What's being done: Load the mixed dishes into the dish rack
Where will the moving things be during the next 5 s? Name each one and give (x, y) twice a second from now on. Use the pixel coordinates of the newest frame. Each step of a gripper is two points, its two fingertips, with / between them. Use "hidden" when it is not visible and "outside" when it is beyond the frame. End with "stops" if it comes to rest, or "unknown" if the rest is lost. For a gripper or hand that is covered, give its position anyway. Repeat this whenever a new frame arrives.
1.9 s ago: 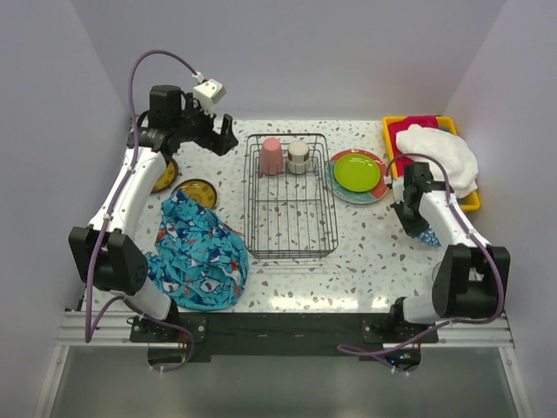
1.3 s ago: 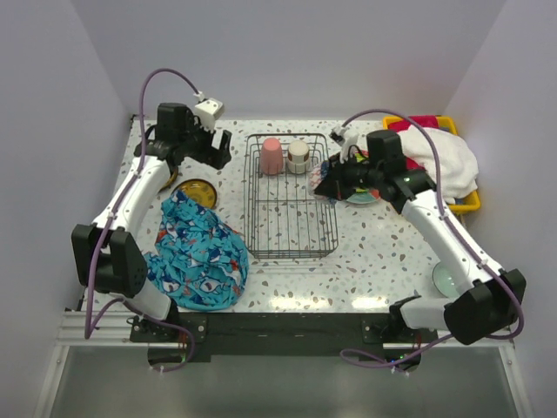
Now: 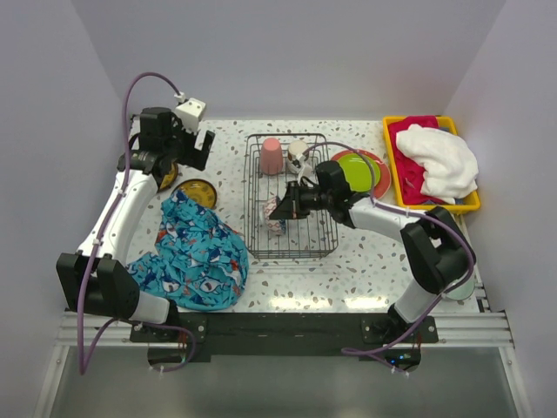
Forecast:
patterned bowl: (275, 215) (286, 210) (302, 208) (316, 211) stops
pale green bowl: (455, 282) (455, 282) (455, 282) hidden (452, 278) (452, 278) hidden (360, 186) (312, 193) (289, 212) (286, 219)
robot's left gripper: (177, 141)/(207, 155) (180, 143)/(209, 156) (184, 144)/(212, 157) (188, 147)/(216, 161) (194, 146)/(221, 159) (199, 140)/(225, 152) (199, 140)/(225, 152) (194, 142)/(221, 155) (178, 147)/(207, 159) (173, 154)/(202, 164) (172, 154)/(201, 164)
robot's right gripper: (272, 217)/(272, 217) (282, 212)/(282, 212) (310, 222)/(320, 221) (330, 212)/(343, 207) (417, 253)/(432, 249) (431, 278)/(443, 276) (432, 267)/(432, 267) (354, 181)/(354, 181) (278, 204)/(278, 204) (277, 216)/(277, 216) (287, 220)/(289, 221)

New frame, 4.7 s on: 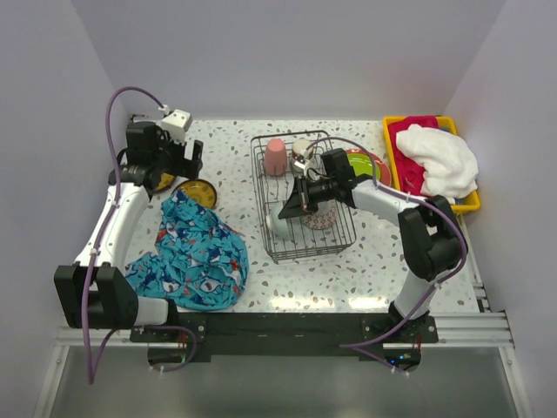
pale green bowl: (279, 219) (292, 218) (296, 219) (296, 221) (297, 221) (298, 222) (297, 226) (295, 231) (294, 234) stops
robot's left gripper: (172, 154)/(201, 164) (173, 154)/(202, 164) (175, 153)/(204, 163) (175, 155)/(203, 165) (165, 155)/(195, 164) (160, 159)/(190, 166) (163, 159)/(192, 166) (163, 159)/(192, 166) (168, 163)/(196, 170) (218, 176)/(238, 187) (242, 196)/(242, 196)
robot's right gripper: (280, 217)/(280, 217) (299, 227)/(306, 229) (312, 222)/(321, 214) (296, 214)/(301, 195) (288, 222)/(289, 201) (286, 219)/(286, 206) (290, 226)/(292, 211) (283, 229)/(287, 216) (283, 232)/(292, 213) (321, 184)/(336, 174) (343, 197)/(353, 192)

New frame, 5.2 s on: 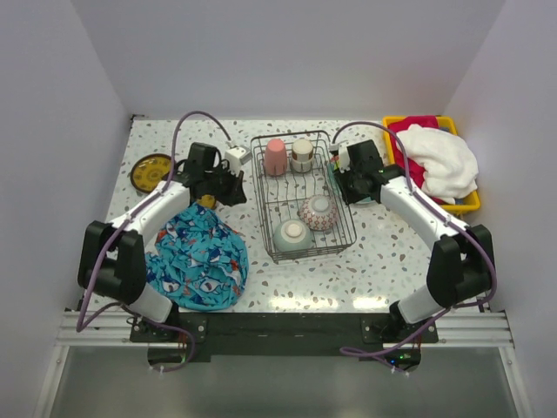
patterned bowl: (319, 212) (319, 208) (311, 194) stops
pale green bowl: (292, 236) (294, 231) (284, 215) stops
wire dish rack: (300, 195) (302, 190) (295, 175) stops
pink cup: (275, 157) (274, 152) (273, 138) stops
cream mug: (302, 155) (301, 151) (299, 138) stops
robot's left gripper: (246, 199)/(246, 199) (255, 177)/(255, 177) (248, 157)/(249, 158) (214, 144)/(235, 156) (162, 156)/(185, 163) (147, 176)/(165, 176) (183, 176)/(197, 178) (175, 161)/(192, 165) (193, 159)/(209, 165) (193, 163)/(209, 170) (193, 163)/(209, 170)
robot's right gripper: (345, 198)/(351, 195) (342, 193)/(342, 193) (332, 182)/(332, 182) (336, 185)/(351, 188) (332, 186)/(346, 190) (330, 174)/(344, 177) (354, 169)/(369, 174) (357, 171)/(370, 180) (362, 193)/(373, 204) (361, 176)/(371, 186) (360, 178)/(369, 188)

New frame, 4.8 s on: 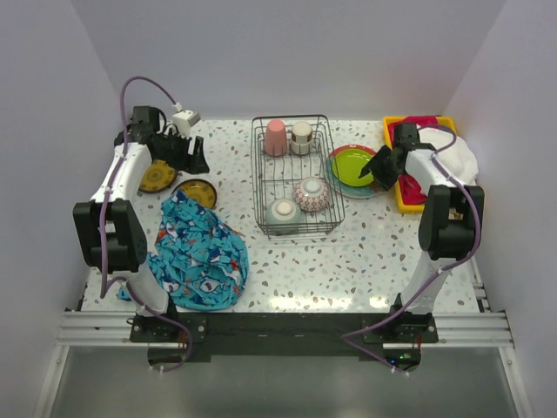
lime green plate: (354, 167) (351, 164) (351, 157) (334, 127) (321, 120) (326, 141) (319, 143) (312, 145) (310, 147) (309, 152) (307, 156)
robot's left gripper: (193, 163)/(209, 170) (192, 166)/(209, 172) (195, 168)/(211, 174) (212, 168)/(227, 174) (224, 166)/(239, 172) (222, 170)/(238, 175) (221, 175)/(238, 180) (221, 175)/(237, 179) (222, 178)/(239, 182) stops
robot's right gripper: (360, 177)/(371, 188) (357, 176)/(365, 185) (366, 172)/(366, 173) (363, 125)/(363, 125) (346, 126)/(346, 126) (345, 143)/(345, 143) (342, 141)/(343, 141) (327, 144)/(327, 144) (327, 145)/(327, 145) (322, 151)/(323, 151) (319, 158)/(319, 158)

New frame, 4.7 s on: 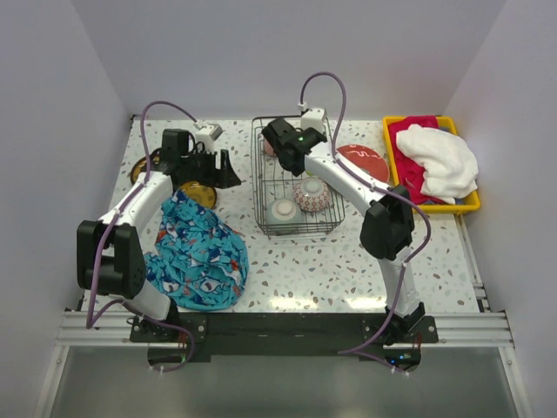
red and teal plate: (356, 172) (356, 172) (356, 172) (356, 172) (356, 172) (356, 172) (356, 171) (355, 161) (359, 154) (382, 139) (351, 118)
robot's left gripper: (224, 178)/(240, 182) (224, 180)/(240, 184) (225, 181)/(241, 184) (216, 172)/(234, 179) (209, 161)/(227, 171) (210, 163)/(227, 172) (213, 163)/(229, 173) (216, 167)/(232, 178) (220, 173)/(236, 182) (228, 174)/(242, 183) (230, 175)/(244, 183)
robot's right gripper: (322, 158)/(322, 158) (316, 162)/(316, 162) (299, 167)/(322, 167) (331, 159)/(361, 167) (351, 181)/(366, 199) (362, 186)/(370, 203) (366, 191)/(372, 207) (365, 184)/(365, 185) (376, 166)/(376, 166) (401, 143)/(401, 143) (372, 118)/(373, 118)

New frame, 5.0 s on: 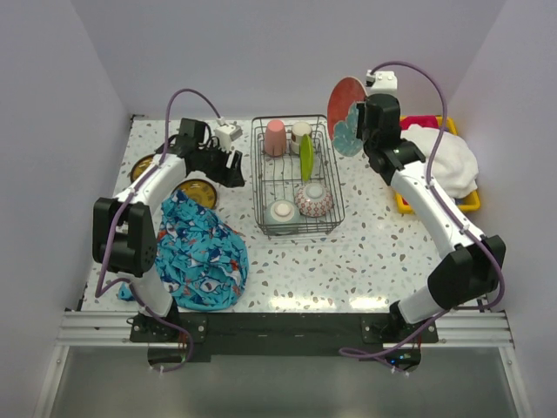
red and teal plate: (348, 117) (338, 120) (332, 123) (326, 132) hidden hidden (319, 150) stops
robot's left gripper: (230, 175)/(244, 183) (230, 175)/(245, 183) (232, 175)/(247, 183) (235, 173)/(250, 180) (238, 174)/(251, 180) (238, 173)/(252, 180) (238, 173)/(252, 179) (230, 162)/(245, 171) (171, 162)/(188, 167) (169, 191)/(182, 192) (174, 188)/(186, 188)
robot's right gripper: (371, 118)/(371, 118) (361, 119)/(361, 119) (355, 123)/(355, 122) (348, 126)/(349, 126) (345, 143)/(345, 143) (334, 148)/(346, 147) (323, 137)/(341, 136) (327, 128)/(347, 128) (299, 149)/(320, 145) (289, 156)/(308, 152) (290, 160)/(308, 155)

